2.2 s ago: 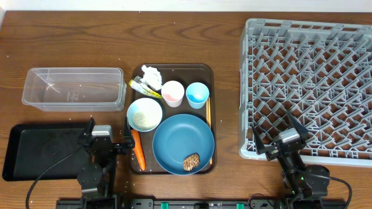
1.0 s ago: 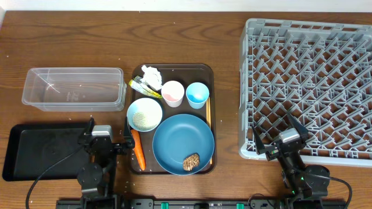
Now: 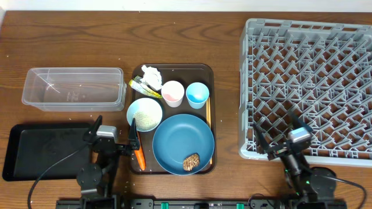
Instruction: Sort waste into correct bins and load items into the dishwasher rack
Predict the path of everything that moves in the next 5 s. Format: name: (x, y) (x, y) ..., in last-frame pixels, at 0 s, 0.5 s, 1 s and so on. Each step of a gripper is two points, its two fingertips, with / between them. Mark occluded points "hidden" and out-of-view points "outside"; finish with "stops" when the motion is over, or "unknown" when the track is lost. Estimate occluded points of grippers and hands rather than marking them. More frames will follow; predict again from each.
pink cup: (173, 93) (173, 93) (173, 93) (173, 93) (173, 94) (169, 87) (164, 76) (190, 66) (196, 70) (257, 81) (322, 93)
robot's left gripper: (104, 116)/(135, 119) (111, 95)/(140, 97) (127, 83)/(150, 78) (144, 82)/(170, 84) (150, 93)/(166, 93) (161, 94)/(161, 94) (154, 76)/(154, 75) (184, 62)/(184, 62) (190, 66)/(190, 66) (187, 62)/(191, 67) (170, 59)/(179, 60)
robot's right gripper: (256, 124)/(287, 112) (260, 89)/(290, 83) (248, 69)/(275, 68) (236, 75)/(266, 75) (237, 75)/(267, 75) (237, 75)/(268, 75) (238, 69)/(267, 70) (220, 74)/(229, 60) (199, 89)/(199, 68) (208, 81)/(211, 68) (314, 81)/(330, 88)

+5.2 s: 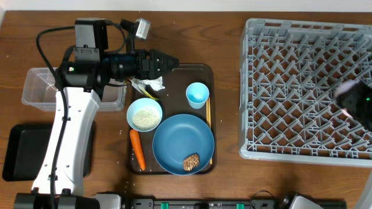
pink cup: (348, 98) (352, 108) (342, 110) (341, 111) (341, 111) (341, 111) (341, 111) (341, 111) hidden hidden hidden
light blue cup: (197, 95) (197, 95) (197, 95) (197, 95) (197, 95) (192, 97) (192, 80) (194, 68) (198, 66) (203, 64) (273, 76)
robot's left gripper: (169, 61)/(178, 62) (166, 64)/(177, 64) (164, 66)/(175, 66) (163, 74)/(180, 74) (176, 85)/(190, 88) (184, 96)/(185, 96) (181, 75)/(182, 75) (192, 69)/(192, 69) (192, 69)/(192, 69) (191, 66)/(193, 65) (175, 58)/(181, 57)
robot's right gripper: (342, 99)/(357, 111) (349, 102)/(360, 116) (334, 99)/(348, 119) (332, 76)/(349, 95) (301, 67)/(324, 78) (298, 70)/(321, 81) (274, 67)/(297, 66) (221, 70)/(236, 49) (199, 77)/(207, 59) (203, 76)/(208, 63) (292, 72)/(308, 73)

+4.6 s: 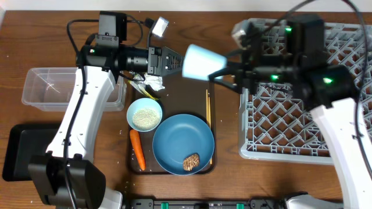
light blue cup: (203, 63) (291, 80) (342, 93) (339, 100) (333, 94) (326, 91) (317, 96) (318, 98) (319, 102) (313, 109) (312, 109)
robot's left gripper: (189, 65)/(193, 64) (175, 58)/(181, 57) (174, 58)/(181, 57) (174, 60)/(181, 58) (174, 60)/(181, 58) (174, 61)/(181, 58) (173, 62)/(181, 59) (173, 62)/(181, 59) (173, 62)/(181, 60) (173, 62)/(181, 60) (160, 82)/(176, 77)
robot's right gripper: (211, 75)/(218, 62) (314, 77)/(330, 83) (335, 98)/(349, 110) (340, 98)/(353, 110) (371, 105)/outside (323, 86)/(334, 97) (314, 93)/(325, 104) (314, 93)/(325, 103) (318, 100)/(331, 110) (311, 99)/(331, 115) (310, 68)/(331, 80)

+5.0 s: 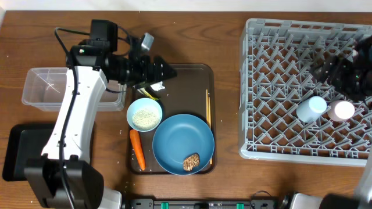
yellow foil wrapper: (144, 88) hidden (144, 88) (145, 90) (120, 84) (102, 94) (102, 88) stops
crumpled white napkin: (153, 80) (153, 80) (153, 80) (154, 79) (154, 78) (154, 78) (154, 78) (154, 78) hidden hidden (98, 94)
robot's left gripper: (160, 82)/(176, 77) (132, 93)/(154, 91) (135, 94)/(151, 89) (143, 92)/(144, 92) (115, 78)/(116, 78) (87, 88)/(98, 79) (135, 71)/(151, 69) (147, 80)/(162, 80) (154, 88)/(156, 88) (115, 79)/(116, 78) (99, 93)/(112, 85)
robot's right gripper: (310, 68)/(331, 80) (277, 67)/(296, 69) (265, 69)/(282, 70) (264, 69)/(282, 70) (265, 67)/(284, 68) (264, 67)/(286, 68) stops

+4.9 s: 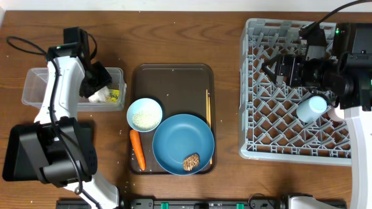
light blue bowl: (145, 114) (145, 114) (145, 114) (140, 114) (129, 112) (118, 111) (98, 116) (66, 130) (60, 143) (56, 143) (55, 140)
white rice: (145, 119) (145, 119) (145, 119) (140, 118) (130, 117) (119, 115) (99, 121) (67, 139) (69, 159) stops
robot's left gripper: (97, 92)/(109, 85) (130, 92)/(145, 89) (155, 110)/(165, 111) (158, 116)/(164, 116) (161, 115)/(161, 115) (156, 101)/(157, 101) (100, 106)/(101, 105) (70, 121)/(70, 120) (58, 139)/(58, 139) (54, 138)/(54, 137) (53, 137)/(53, 137)
robot's right gripper: (264, 66)/(288, 67) (263, 64)/(290, 65) (263, 64)/(290, 65) (264, 65)/(290, 66) (264, 65)/(290, 66) (264, 64)/(290, 65) (264, 63)/(290, 64) (264, 62)/(290, 63) (264, 62)/(290, 63) (264, 59)/(290, 60) (264, 57)/(291, 59)

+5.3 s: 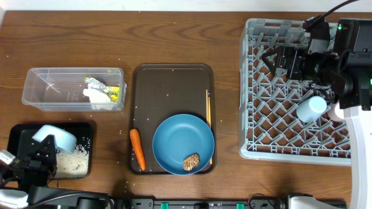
light blue bowl: (55, 139) (115, 114) (175, 88) (235, 63) (272, 81) (275, 90) (276, 94) (277, 94) (281, 92) (286, 90) (283, 89)
robot's left gripper: (53, 136)/(53, 135) (60, 130)/(60, 129) (130, 61)/(131, 61) (241, 69)/(241, 70) (280, 80)/(280, 80) (275, 81)/(275, 81) (279, 85)/(279, 84) (279, 86)/(279, 86) (281, 86)/(281, 85) (286, 92)/(286, 91) (274, 90)/(276, 89)
robot's right gripper: (264, 57)/(290, 60) (264, 56)/(291, 58) (283, 49)/(311, 55) (329, 50)/(354, 67) (327, 51)/(353, 69) (326, 54)/(351, 72) (325, 56)/(350, 74) (325, 57)/(351, 76) (325, 57)/(351, 76) stops

